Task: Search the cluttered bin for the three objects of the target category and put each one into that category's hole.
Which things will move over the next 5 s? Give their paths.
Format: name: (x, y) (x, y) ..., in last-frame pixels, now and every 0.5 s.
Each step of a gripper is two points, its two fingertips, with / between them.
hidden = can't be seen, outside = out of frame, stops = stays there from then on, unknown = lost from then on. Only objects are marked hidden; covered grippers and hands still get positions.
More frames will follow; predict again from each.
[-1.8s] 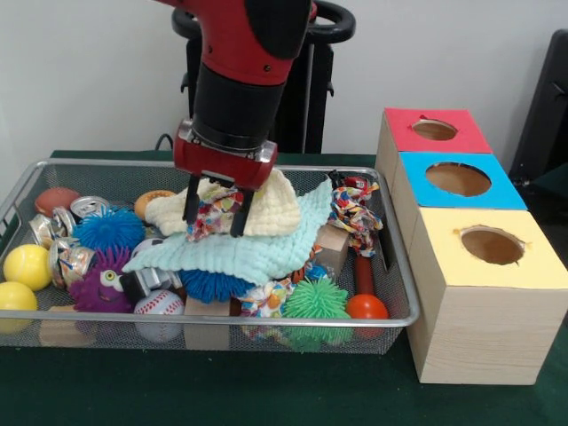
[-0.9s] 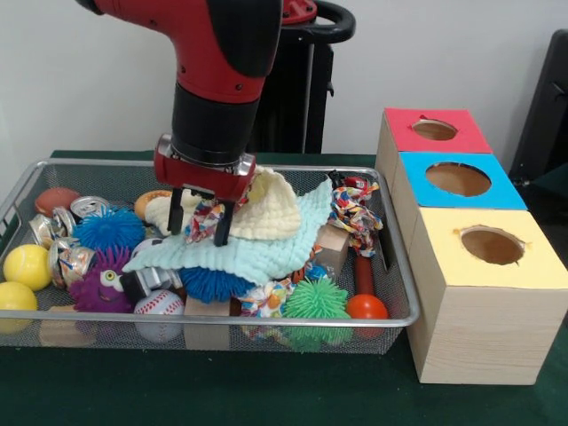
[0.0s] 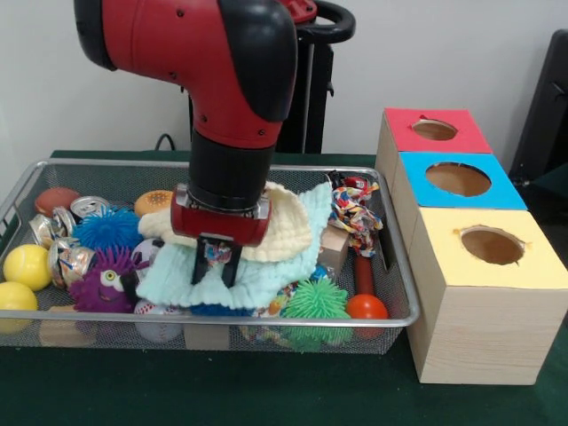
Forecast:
mint green cloth: (240, 256) (241, 267) (237, 261) (232, 256) (231, 255) (216, 254) (188, 255) (169, 257) (165, 256) (156, 252) (136, 243)
cream cloth: (235, 225) (229, 236) (227, 230) (223, 224) (221, 224) (207, 223) (184, 221) (170, 223) (166, 224) (157, 217) (141, 203)
crumpled colorful wrapper: (224, 238) (230, 251) (222, 236) (213, 223) (211, 222) (198, 213) (170, 204) (149, 202) (142, 201) (131, 193) (109, 179)
dark blue spiky ball: (220, 297) (219, 307) (212, 298) (206, 291) (204, 290) (174, 286) (124, 277) (98, 272) hidden hidden hidden
gripper: (222, 287)/(194, 283) (213, 306)/(213, 306) (204, 296)/(204, 296) (187, 271)/(187, 271) (185, 270)/(185, 270) (165, 263)/(165, 263) (108, 248)/(108, 248) (80, 244)/(80, 244) (80, 245)/(80, 245) (72, 234)/(72, 234) (45, 211)/(45, 211)

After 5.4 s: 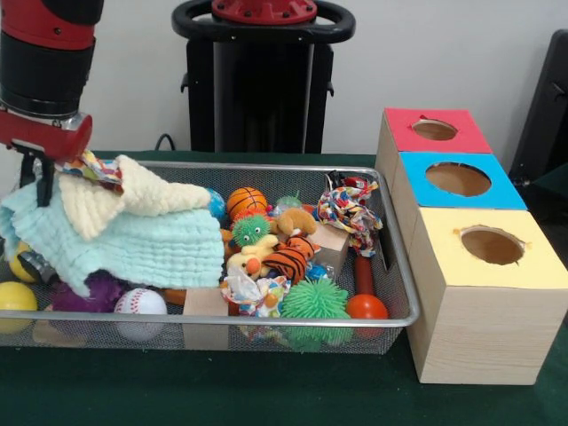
mint green cloth: (114, 236) (106, 242) (105, 241) (102, 236) (95, 231) stops
cream cloth: (123, 194) (127, 199) (127, 198) (123, 192) (109, 186) (105, 184) stops
crumpled colorful wrapper: (89, 170) (78, 178) (78, 177) (67, 174) hidden hidden hidden hidden hidden hidden hidden
gripper: (26, 202)/(26, 202) (21, 197)/outside (21, 194)/outside (46, 170)/(10, 159) (79, 145)/(41, 135) (96, 147)/(57, 137) (112, 151)/(73, 143) (136, 157)/(96, 151) (210, 160)/(168, 158) (259, 163)/(217, 163) (294, 180)/(254, 183)

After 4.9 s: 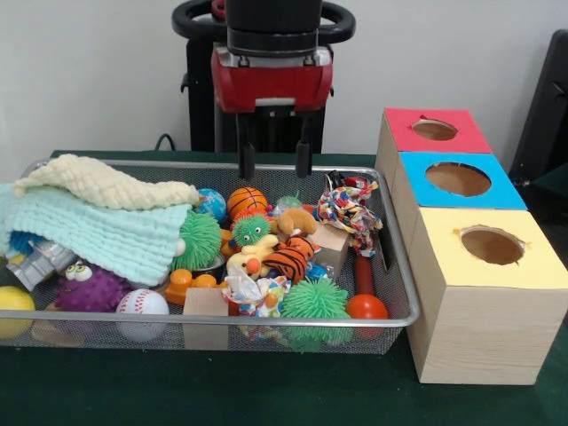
gripper: (292, 177)/(252, 180) (295, 216)/(258, 220) (266, 187)/(228, 188) (232, 157)/(193, 153) (248, 215)/(210, 215) (272, 230)/(239, 231) (294, 214)/(267, 214) (267, 202)/(238, 197) (242, 218)/(210, 212) (255, 225)/(223, 220) (269, 218)/(239, 213)

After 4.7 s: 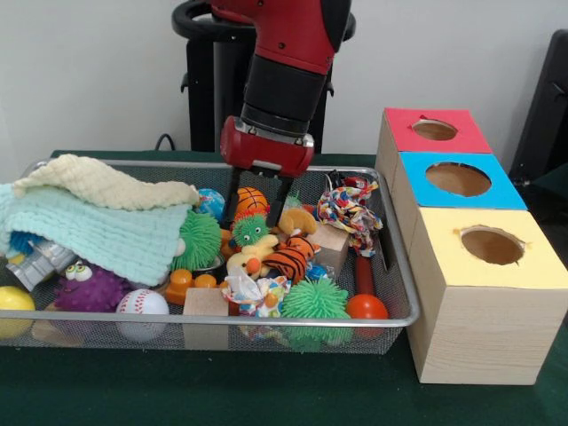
gripper: (261, 223)/(230, 218) (271, 215)/(240, 209) (268, 213)/(237, 207) (272, 209)/(241, 203) (278, 206)/(247, 200) (283, 203)/(253, 197) (291, 196)/(261, 191) (302, 189)/(273, 183) (311, 181)/(283, 175) (294, 183)/(267, 177) (284, 202)/(257, 195)

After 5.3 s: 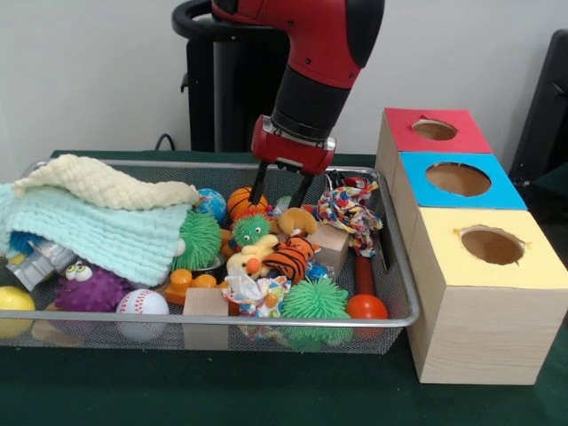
gripper: (281, 210)/(253, 203) (278, 211)/(250, 203) (278, 211)/(250, 203) (278, 211)/(250, 204) (280, 220)/(251, 214) (286, 224)/(257, 218) (289, 224)/(260, 218) (290, 219)/(261, 213) (290, 213)/(261, 208) (294, 219)/(265, 214) (308, 220)/(280, 218)

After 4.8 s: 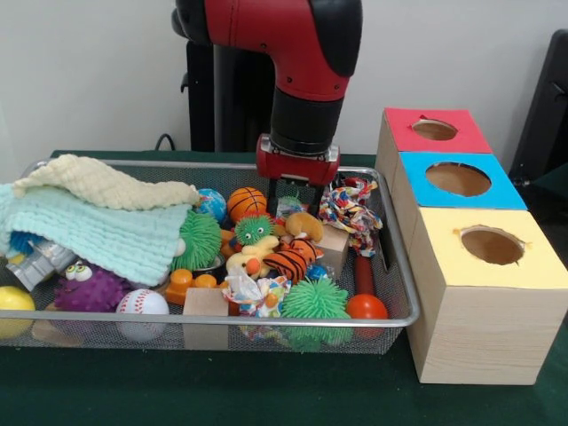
gripper: (301, 221)/(273, 217) (314, 221)/(286, 218) (320, 217)/(291, 216) (318, 215)/(290, 213) (290, 206)/(262, 202) (278, 200)/(250, 196) (274, 200)/(246, 196) (278, 205)/(250, 201) (287, 213)/(259, 210) (289, 214)/(262, 212) (287, 214)/(266, 213)

